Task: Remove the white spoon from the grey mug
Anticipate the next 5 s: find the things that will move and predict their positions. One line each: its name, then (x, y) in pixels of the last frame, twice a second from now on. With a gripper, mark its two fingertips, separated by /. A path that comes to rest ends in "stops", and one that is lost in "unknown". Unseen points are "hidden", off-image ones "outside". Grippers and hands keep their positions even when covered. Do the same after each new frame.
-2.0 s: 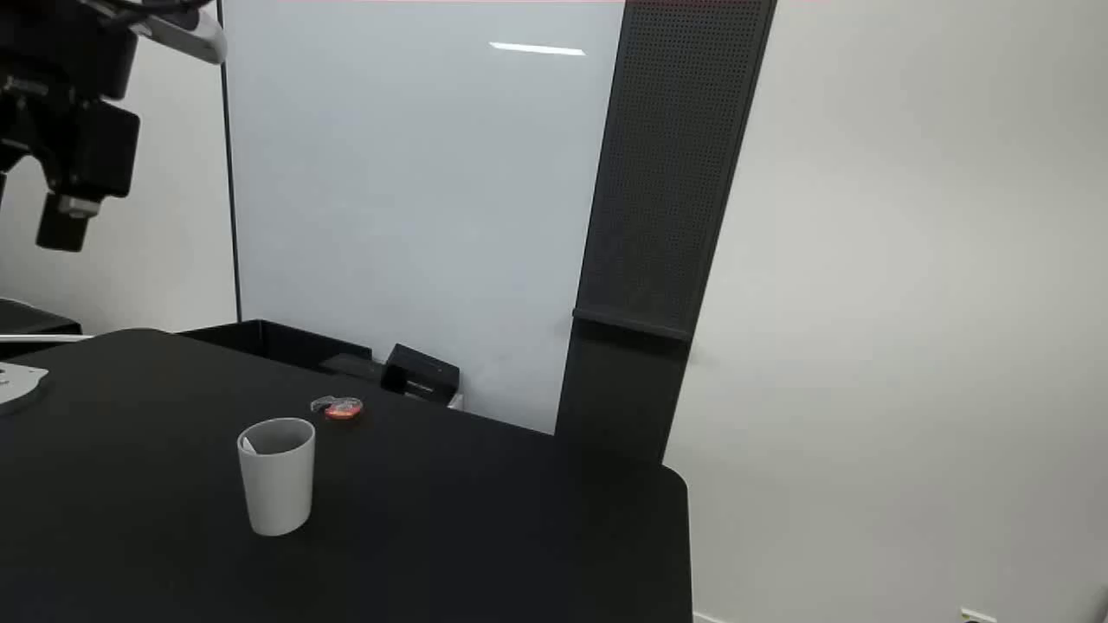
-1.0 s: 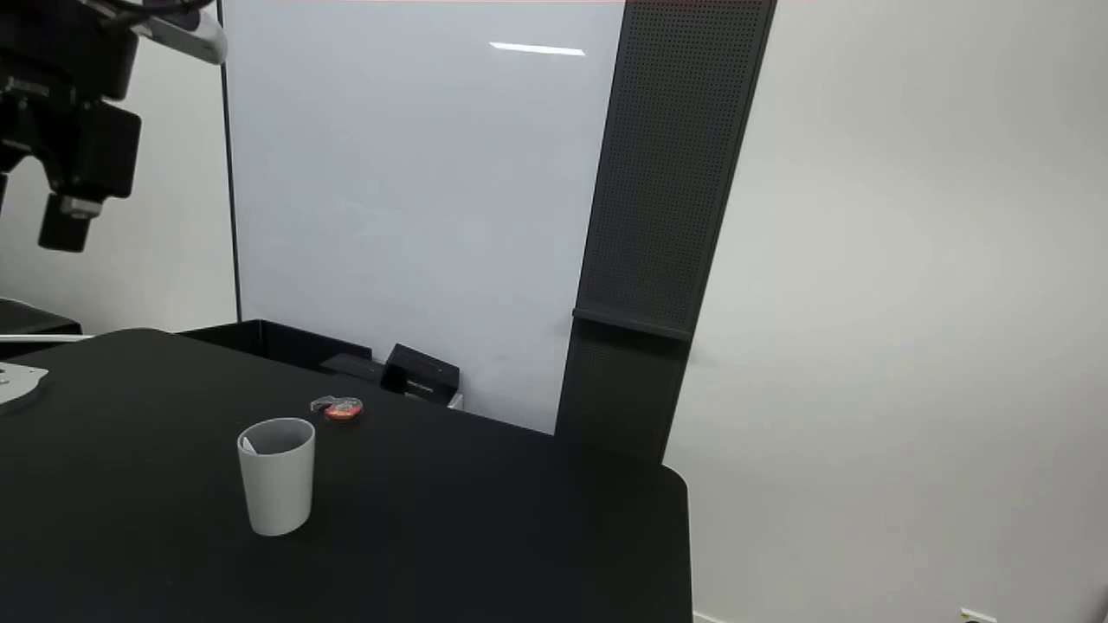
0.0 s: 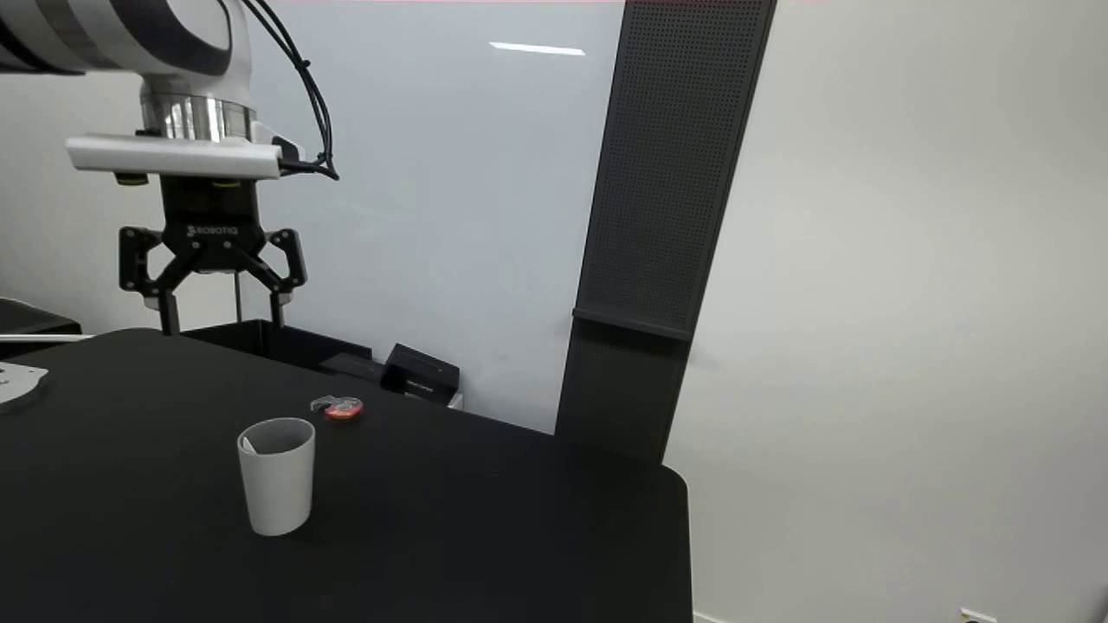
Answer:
gripper: (276, 328)/(178, 333) (290, 339)/(202, 353) (290, 345)/(205, 364) (280, 357)/(192, 376) (279, 357)/(192, 375) (278, 365)/(191, 383) (279, 381)/(194, 400) (276, 389)/(192, 411) (271, 403)/(186, 426) (273, 415)/(187, 439) (277, 419)/(191, 443)

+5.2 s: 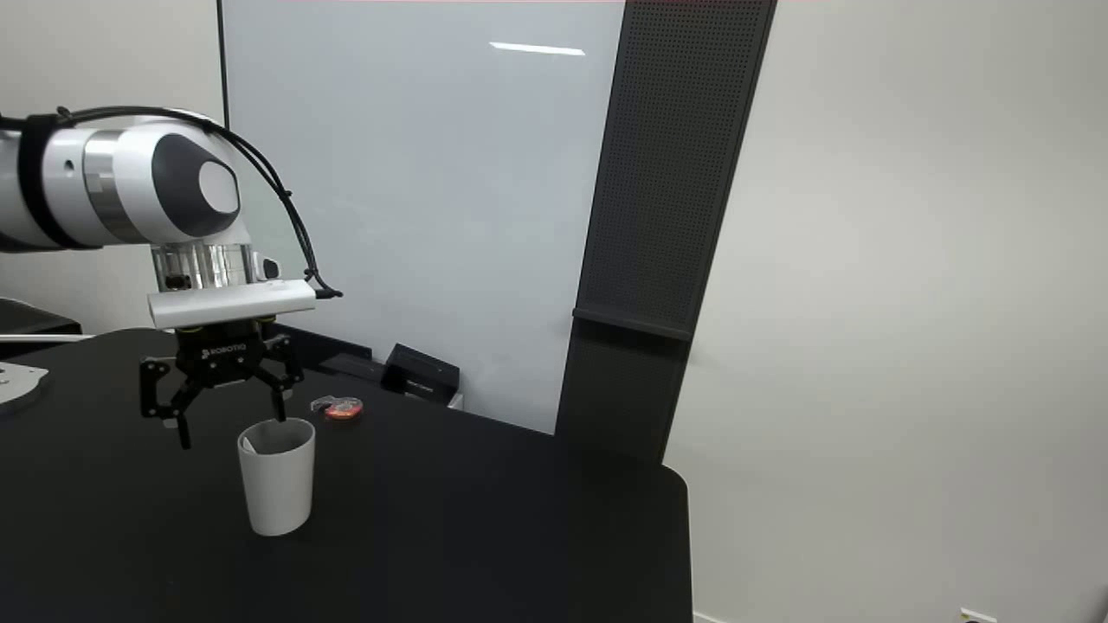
white plastic spoon: (268, 474) (268, 474) (268, 474) (269, 473) (273, 469) (276, 465) (292, 422) (310, 370) (293, 395) (274, 425) (260, 458)
grey mug: (277, 476) (277, 476) (277, 476) (277, 476) (279, 478) (280, 479) (301, 473) (327, 464) stops
gripper: (278, 420)/(192, 445) (279, 423)/(193, 447) (278, 428)/(193, 453) (259, 445)/(216, 458) (240, 452)/(235, 454) (242, 443)/(239, 444) (277, 397)/(275, 398) (279, 347)/(276, 347) (260, 316)/(258, 316) (213, 368)/(210, 369) (224, 425)/(222, 425)

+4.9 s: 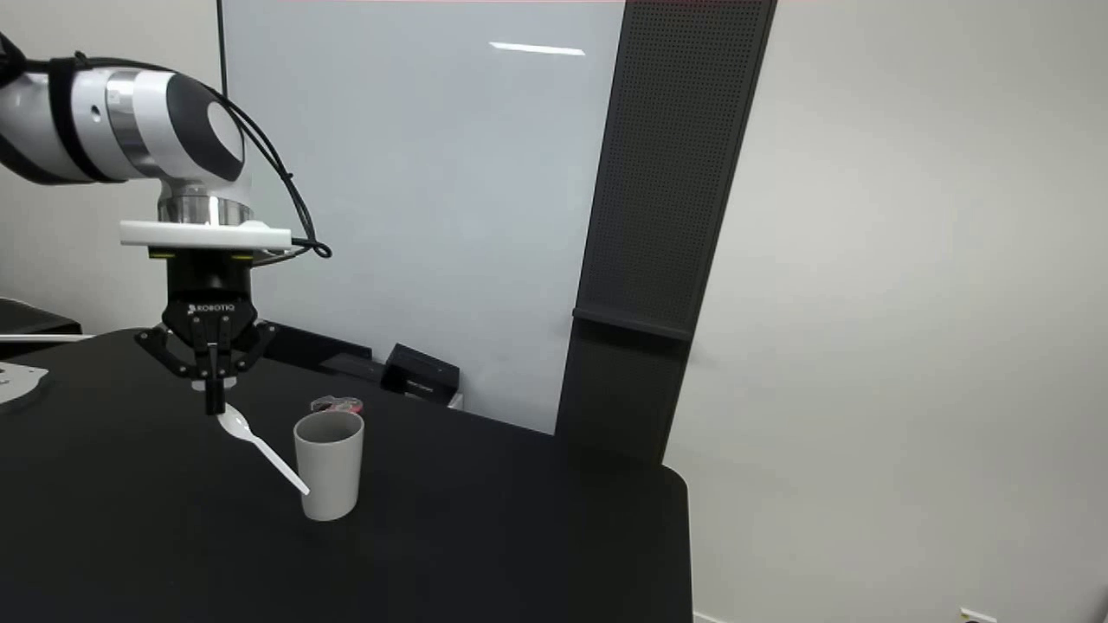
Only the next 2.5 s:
white plastic spoon: (260, 447) (260, 489) (260, 531) (256, 561) stops
gripper: (218, 413)/(215, 414) (222, 463)/(219, 464) (214, 506)/(212, 506) (242, 481)/(200, 490) (247, 427)/(174, 428) (251, 415)/(190, 406)

